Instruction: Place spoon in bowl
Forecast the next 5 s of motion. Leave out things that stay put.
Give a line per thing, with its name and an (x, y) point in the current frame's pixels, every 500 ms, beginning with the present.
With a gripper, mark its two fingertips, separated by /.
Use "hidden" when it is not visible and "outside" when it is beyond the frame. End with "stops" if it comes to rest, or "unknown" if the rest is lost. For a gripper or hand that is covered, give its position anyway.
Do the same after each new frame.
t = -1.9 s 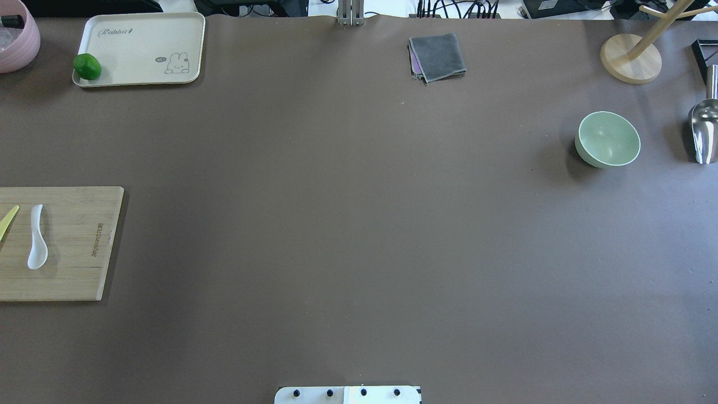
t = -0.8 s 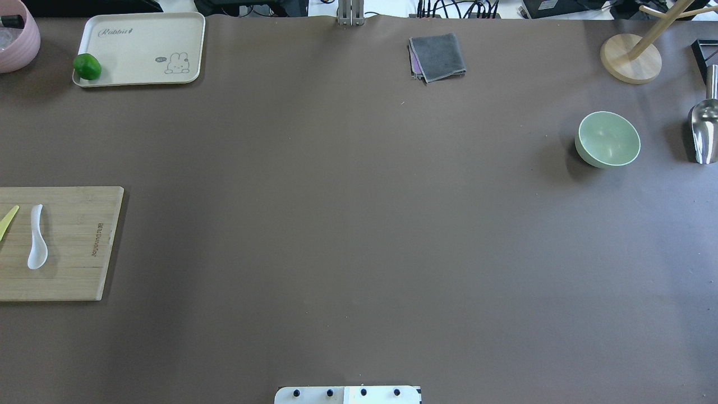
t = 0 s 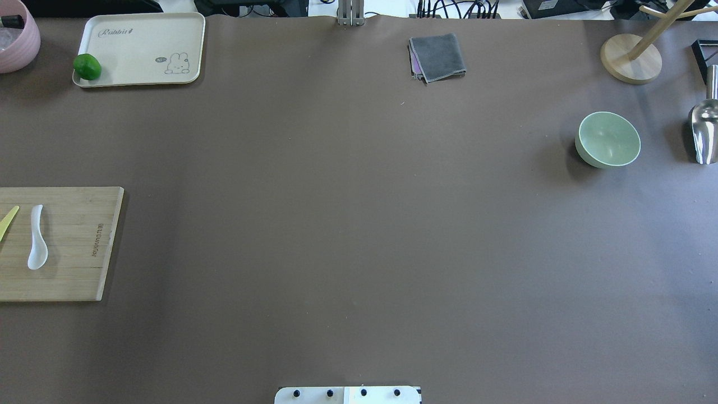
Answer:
light green bowl: (607, 140) (607, 140) (607, 140) (607, 140) (563, 131) (472, 134) (398, 153) (369, 181) (359, 196) (363, 202) (363, 202)
robot's left gripper: outside outside outside outside outside outside outside outside outside outside outside/(13, 183)
robot's right gripper: outside (681, 115)/outside (621, 130)/(651, 136) (612, 140)/(632, 145) (584, 138)/(586, 138) (495, 139)/(497, 140) (401, 178)/(403, 179) (384, 203)/(386, 204) (376, 171)/(401, 185) (437, 115)/(482, 132) (568, 92)/(617, 96)

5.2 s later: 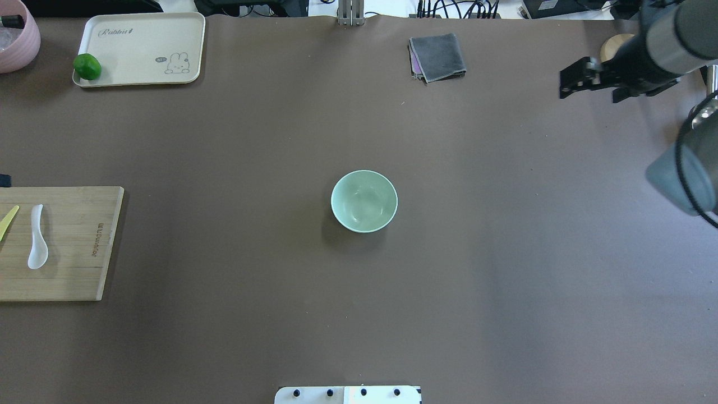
white ceramic spoon: (37, 239) (37, 239) (37, 239) (37, 239) (39, 238) (50, 232) (141, 202) (288, 202) (342, 200) (352, 197) (355, 195)
robot's left gripper: outside/(37, 192) (3, 206)/(39, 201) (14, 214)/(46, 208) (22, 221)/(49, 218) (34, 220)/(44, 219) (48, 212)/(54, 211) (124, 181)/(130, 179) (284, 180)/(289, 176) (333, 181)/(339, 176) (346, 185)/(352, 180) (333, 197)/(363, 172)
robot's right gripper: (632, 97)/(680, 96) outside outside outside outside outside outside outside stops

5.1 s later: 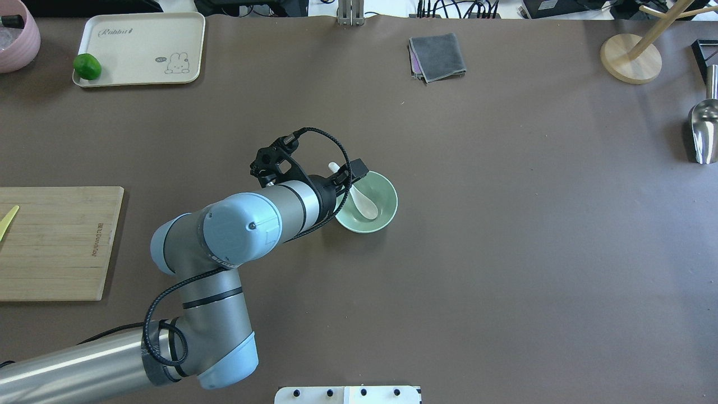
robot's left gripper: (328, 198)/(360, 172) (247, 206)/(293, 193) (49, 155)/(116, 166) outside outside outside outside outside outside stops

